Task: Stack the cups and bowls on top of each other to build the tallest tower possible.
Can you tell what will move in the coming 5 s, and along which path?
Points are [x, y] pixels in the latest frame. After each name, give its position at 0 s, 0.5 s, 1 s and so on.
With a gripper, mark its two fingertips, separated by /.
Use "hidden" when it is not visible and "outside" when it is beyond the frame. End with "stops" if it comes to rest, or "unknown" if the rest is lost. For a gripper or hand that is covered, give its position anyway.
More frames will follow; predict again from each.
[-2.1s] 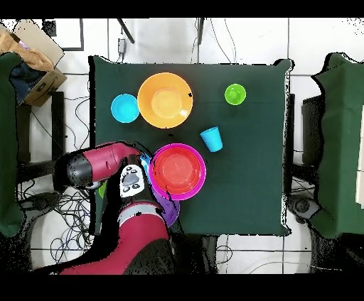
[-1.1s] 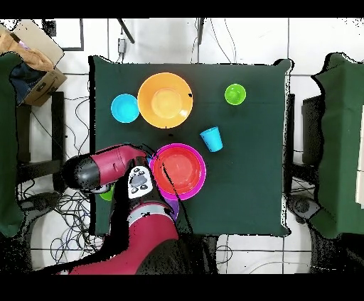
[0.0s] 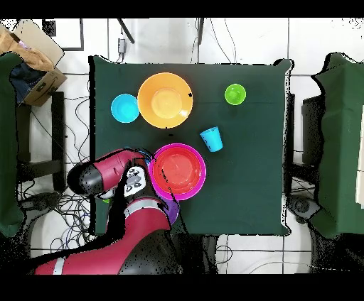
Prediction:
dark blue bowl: [135, 169] [135, 169] [136, 168] [136, 165] [134, 162] [134, 162] [134, 164] [130, 161] [119, 153] [115, 153] [109, 148]
gripper: [116, 179]/[126, 177] [119, 179]/[129, 177] [123, 174]/[128, 173] [124, 169]/[127, 169] [124, 168]/[127, 167] [124, 167]/[126, 167] [120, 166]/[121, 166] [110, 160]/[110, 160] [99, 155]/[99, 155] [97, 155]/[97, 155] [88, 148]/[88, 148]

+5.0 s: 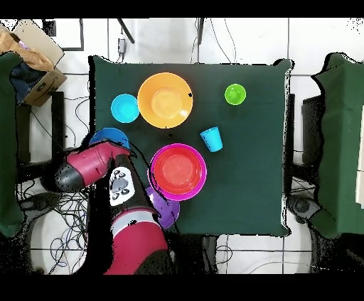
dark blue bowl: [109, 148] [97, 133] [91, 127] [91, 120] [104, 112] [121, 104] [129, 102] [140, 102] [168, 101] [193, 102] [200, 108]
gripper: [89, 149]/[89, 149] [73, 131]/[73, 131] [68, 125]/[68, 125] [67, 117]/[67, 117] [76, 104]/[76, 104] [93, 90]/[93, 90] [99, 94]/[99, 94] [111, 100]/[111, 100] [140, 100]/[140, 100] [165, 100]/[165, 100] [175, 109]/[175, 109]

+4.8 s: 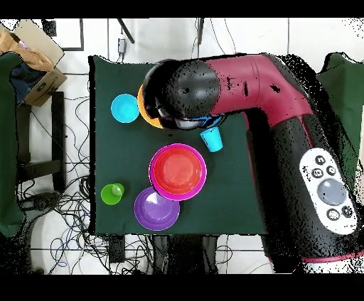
dark blue bowl: [202, 104] [197, 114] [195, 126] [199, 123] [202, 120] [194, 120] [190, 124] [190, 127] [190, 130] [188, 133] [183, 135]
gripper: [174, 104]/[174, 104] [173, 117]/[173, 117] [169, 130]/[169, 130] [178, 129]/[178, 129] [182, 131]/[182, 131] [174, 132]/[174, 132] [170, 136]/[170, 136] [172, 140]/[172, 140] [172, 143]/[172, 143] [171, 145]/[171, 145] [165, 148]/[165, 148]

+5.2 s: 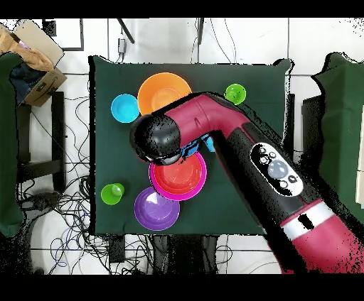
dark blue bowl: [181, 136] [174, 126] [183, 115] [214, 111] [231, 112] [226, 125] [218, 137] [224, 151] [226, 165] [224, 163] [208, 162]
gripper: [159, 147]/[159, 147] [150, 136]/[150, 136] [159, 123]/[159, 123] [190, 120]/[190, 120] [216, 129]/[216, 129] [213, 142]/[213, 142] [204, 154]/[204, 154] [210, 168]/[210, 168] [212, 182]/[212, 182] [213, 181]/[213, 181] [197, 180]/[197, 180]

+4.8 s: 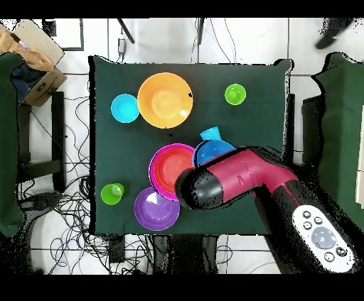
dark blue bowl: [214, 161] [194, 164] [196, 170] [202, 174] [195, 176] [184, 180] [180, 188] [184, 198] [183, 198] [173, 186] [161, 163]
magenta bowl: [177, 172] [177, 172] [177, 172] [177, 172] [177, 172] [177, 172] [178, 179] [183, 191] [186, 196] [179, 189] [171, 175]
red bowl: [177, 170] [177, 170] [177, 170] [177, 170] [177, 170] [177, 170] [178, 177] hidden [184, 196] [178, 188] [171, 174]
red cup: hidden hidden hidden hidden hidden hidden [181, 166] [184, 168] [188, 166] [188, 160] [190, 160]
purple bowl: [157, 208] [157, 208] [157, 208] [157, 208] [157, 208] [157, 208] [157, 208] [154, 212] [149, 215] stops
gripper: [203, 179]/[203, 179] [185, 184]/[185, 184] [187, 189]/[187, 189] [192, 192]/[192, 192] [187, 194]/[187, 194] [173, 197]/[173, 197] [168, 206]/[168, 206] [170, 213]/[170, 213] [167, 211]/[167, 211] [156, 199]/[156, 199] [148, 179]/[148, 179]

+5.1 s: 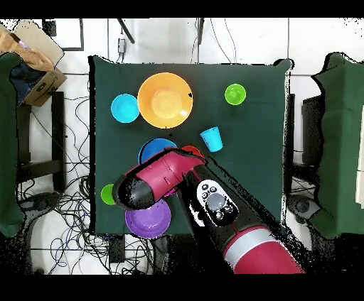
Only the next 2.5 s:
dark blue bowl: [159, 158] [158, 150] [156, 154] [158, 159] [160, 165] [161, 167]
magenta bowl: [169, 172] [168, 167] [168, 161] [166, 162] [166, 164] [166, 165]
red bowl: [169, 171] [168, 168] hidden [166, 162] stops
red cup: [190, 160] hidden [199, 158] [201, 162] [201, 162] hidden
narrow light blue cup: [212, 139] [212, 139] [213, 139] [219, 135] [219, 135] [217, 136]
gripper: [146, 174]/[146, 174] [147, 164]/[147, 164] [141, 166]/[148, 157] [140, 164]/[148, 155] [141, 163]/[149, 154] [140, 160]/[148, 152]

